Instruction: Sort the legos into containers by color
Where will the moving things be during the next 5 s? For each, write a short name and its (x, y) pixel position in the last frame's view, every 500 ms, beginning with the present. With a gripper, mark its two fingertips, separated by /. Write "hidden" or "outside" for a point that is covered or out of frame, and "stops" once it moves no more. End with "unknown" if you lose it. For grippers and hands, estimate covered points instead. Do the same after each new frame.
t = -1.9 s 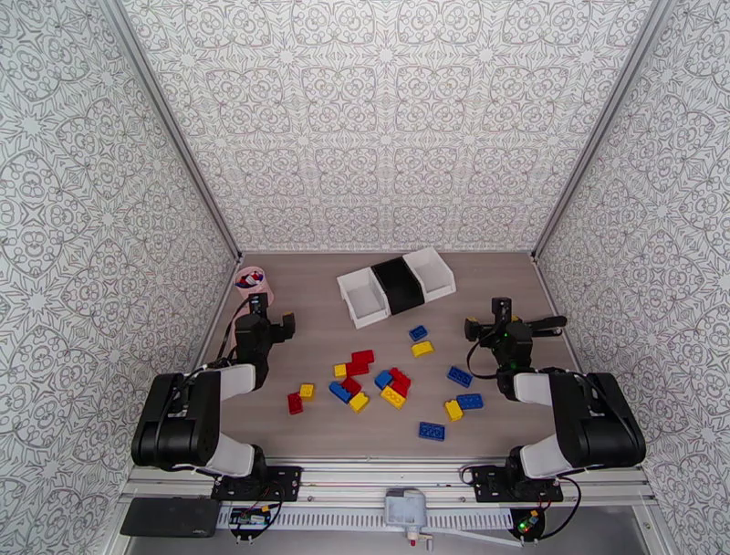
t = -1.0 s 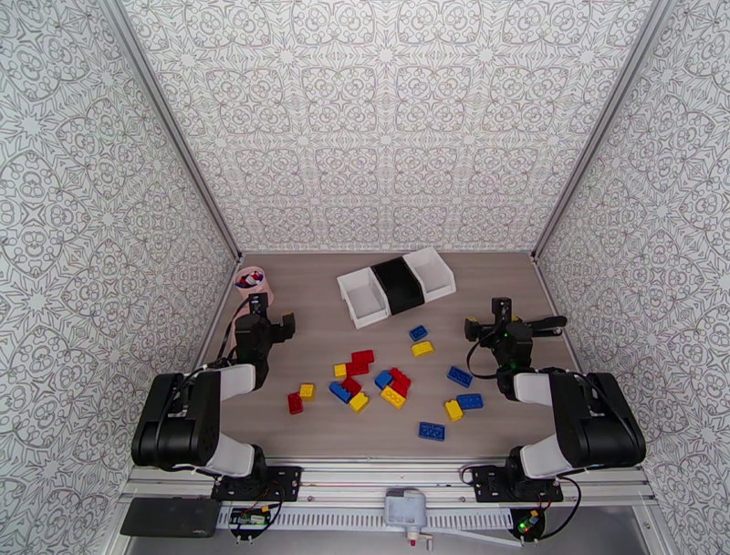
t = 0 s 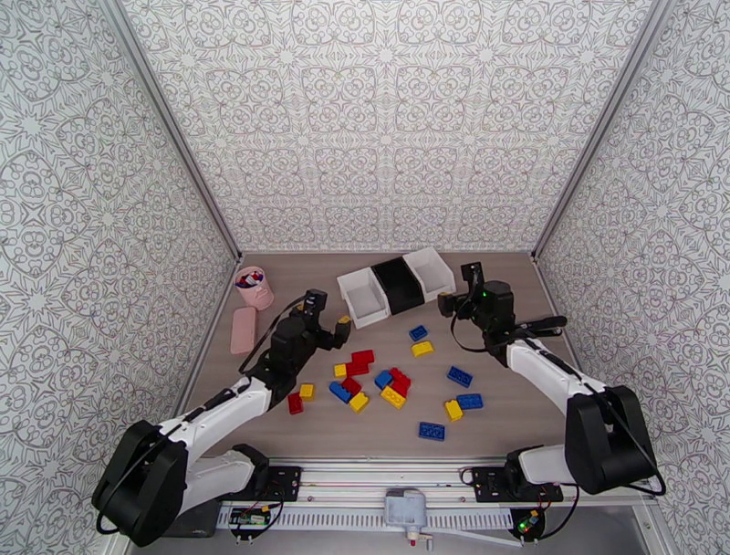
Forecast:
left gripper: (300, 306)/(346, 319) (338, 326)/(377, 347) (343, 331)/(381, 354) (344, 332)/(381, 356) (344, 332)/(381, 356) (344, 334)/(380, 358) (343, 343)/(377, 369) (346, 350)/(377, 378) (348, 356)/(376, 386) stops
right gripper: (444, 297)/(488, 293) (418, 289)/(454, 282) (409, 286)/(430, 280) (411, 281)/(418, 279) (409, 285)/(415, 284) (404, 293)/(415, 293) (400, 296)/(426, 294) (403, 317)/(428, 310) (405, 334)/(429, 324) stops

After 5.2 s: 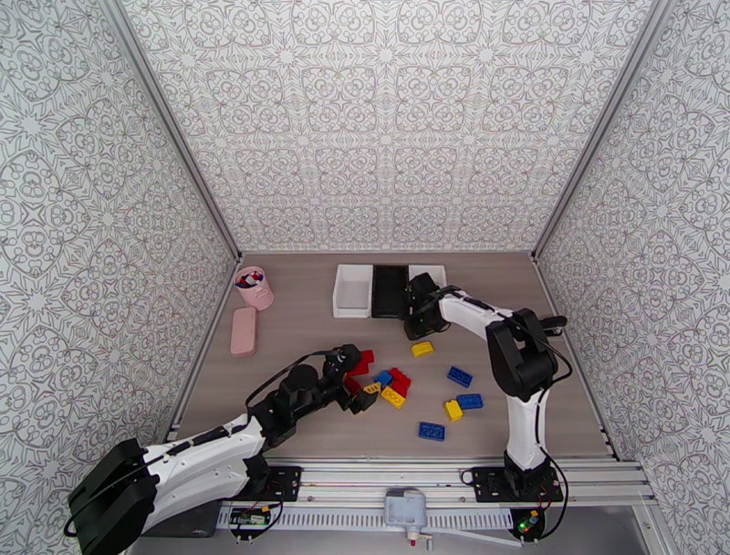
left gripper: (349, 356)/(378, 386) (345, 350)/(378, 378) (339, 346)/(374, 371) (315, 346)/(354, 362) (295, 365)/(333, 364) (294, 380)/(327, 378) (294, 387)/(319, 386) (299, 389)/(314, 389) (299, 381)/(314, 381) (315, 341)/(329, 341) (330, 301)/(345, 301)
right gripper: (412, 335)/(427, 328) (413, 306)/(428, 300) (417, 289)/(436, 285) (411, 294)/(443, 284) (392, 333)/(415, 307) (387, 360)/(403, 332) (387, 359)/(403, 329) (387, 359)/(403, 329) (386, 357)/(403, 329) (384, 346)/(405, 318) (383, 334)/(407, 307)

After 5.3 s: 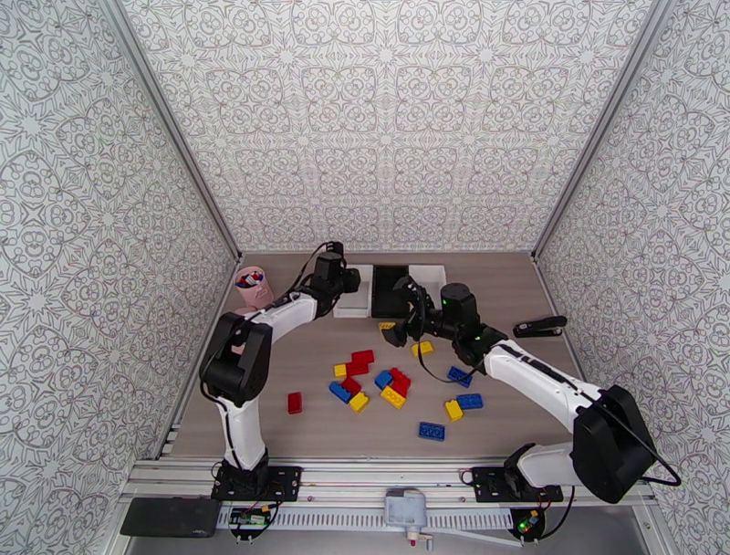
long red lego brick: (400, 377) (400, 377) (400, 377) (400, 377) (400, 377) (400, 377) (400, 374) (398, 361) (397, 353) hidden hidden
left gripper: (340, 276)/(355, 276) (333, 275)/(358, 275) (316, 282)/(360, 284) (324, 323)/(358, 344) (334, 350)/(359, 381) (339, 357)/(361, 389) (339, 355)/(362, 387) (338, 351)/(362, 382) (338, 345)/(363, 376) (338, 338)/(367, 367) (338, 332)/(370, 359)
right gripper: (382, 327)/(408, 300) (390, 316)/(421, 293) (402, 313)/(437, 295) (394, 351)/(421, 334) (392, 373)/(412, 359) (393, 377)/(408, 367) (393, 373)/(405, 365) (391, 357)/(403, 350) (389, 337)/(401, 331) (387, 308)/(400, 304) (384, 285)/(402, 281)

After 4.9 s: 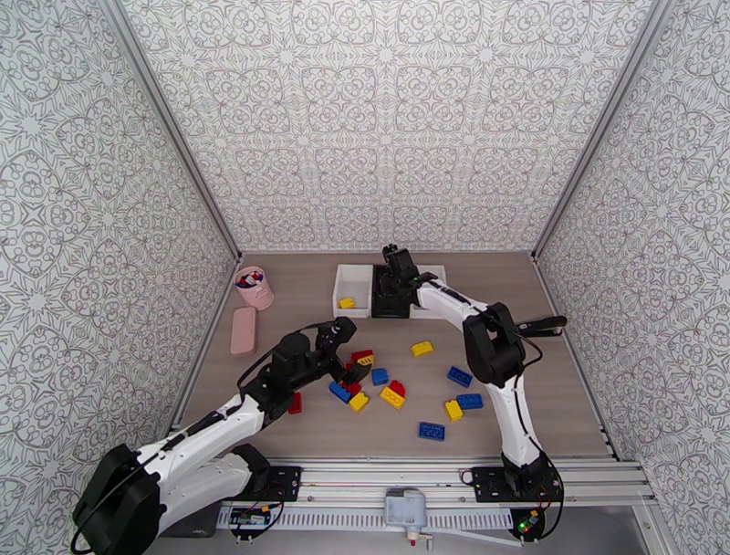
red lego brick: (294, 403) (294, 403) (294, 403) (294, 403) (294, 403) (294, 403) hidden hidden (375, 283) hidden hidden
left gripper: (339, 332)/(371, 360) (321, 332)/(357, 354) (281, 362)/(321, 362) (283, 376)/(314, 375) (285, 390)/(308, 389) (288, 396)/(305, 395) (298, 370)/(313, 370) (330, 328)/(345, 329) (368, 283)/(383, 284) (372, 284)/(392, 285) (375, 284)/(400, 285)
right gripper: (386, 285)/(399, 282) (381, 284)/(412, 273) (378, 323)/(399, 297) (373, 338)/(392, 311) (369, 353)/(385, 325) (365, 363)/(381, 335) (368, 358)/(385, 329) (381, 345)/(402, 317) (396, 329)/(422, 303) (401, 323)/(431, 299) (406, 316)/(440, 295)

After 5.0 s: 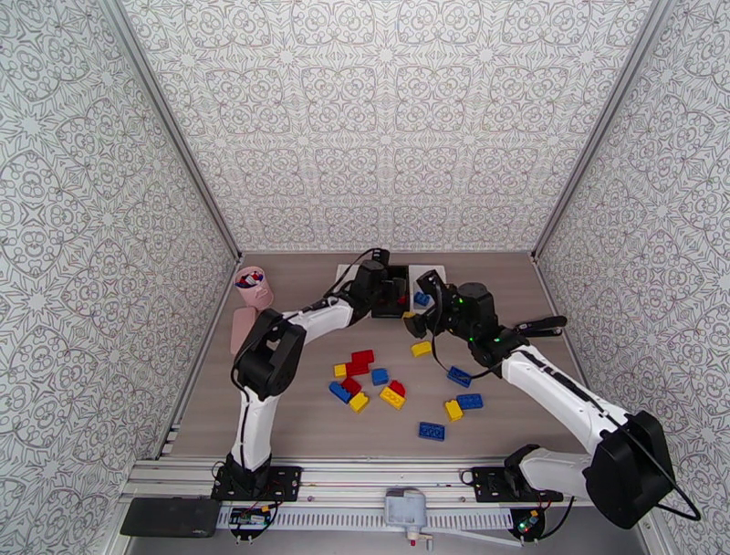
long blue lego brick: (460, 377) (460, 377) (460, 377) (460, 377) (460, 377) (454, 369) (438, 323) (428, 289) stops
left gripper: (375, 284)/(400, 285) (361, 300)/(397, 308) (369, 335)/(396, 357) (375, 362)/(395, 396) (375, 364)/(395, 398) (373, 363)/(393, 397) (368, 351)/(394, 382) (366, 342)/(395, 371) (362, 340)/(393, 368) (353, 338)/(386, 365) (343, 337)/(379, 358)
right gripper: (406, 316)/(440, 295) (421, 332)/(453, 311) (434, 360)/(456, 339) (444, 384)/(460, 364) (449, 380)/(460, 368) (446, 371)/(455, 361) (432, 327)/(443, 317) (423, 294)/(437, 286) (420, 287)/(439, 279) (417, 288)/(446, 276) (416, 294)/(450, 277)

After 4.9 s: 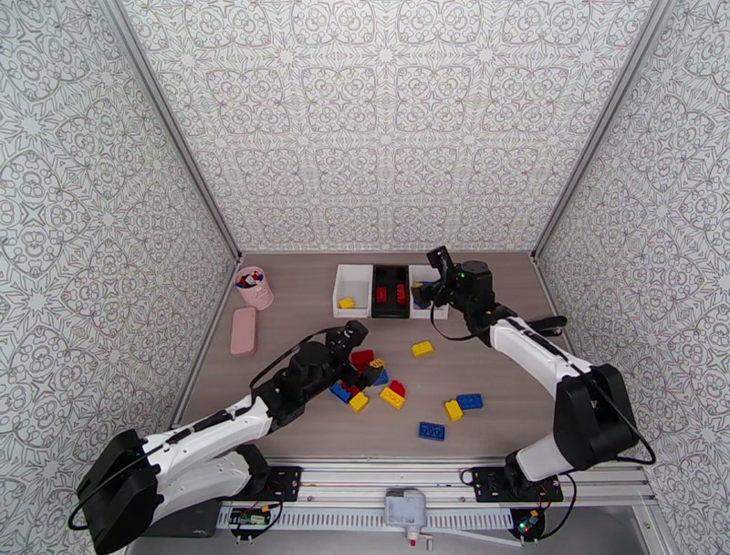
red lego brick: (363, 357) (363, 357) (363, 357) (363, 357) (363, 357) (363, 357) (371, 329) (385, 282) stops
left gripper: (346, 337)/(381, 363) (334, 339)/(370, 339) (347, 344)/(378, 343) (349, 350)/(377, 349) (350, 355)/(376, 353) (351, 355)/(375, 353) (359, 330)/(382, 328) (372, 287)/(392, 287) (364, 287)/(392, 289) (357, 287)/(391, 290) (349, 288)/(390, 292)
right gripper: (415, 289)/(451, 273) (417, 315)/(448, 291) (419, 331)/(446, 306) (421, 337)/(447, 311) (421, 337)/(447, 311) (421, 337)/(447, 311) (420, 332)/(448, 307) (419, 324)/(449, 300) (424, 316)/(459, 299) (429, 308)/(469, 298) (433, 300)/(479, 297)

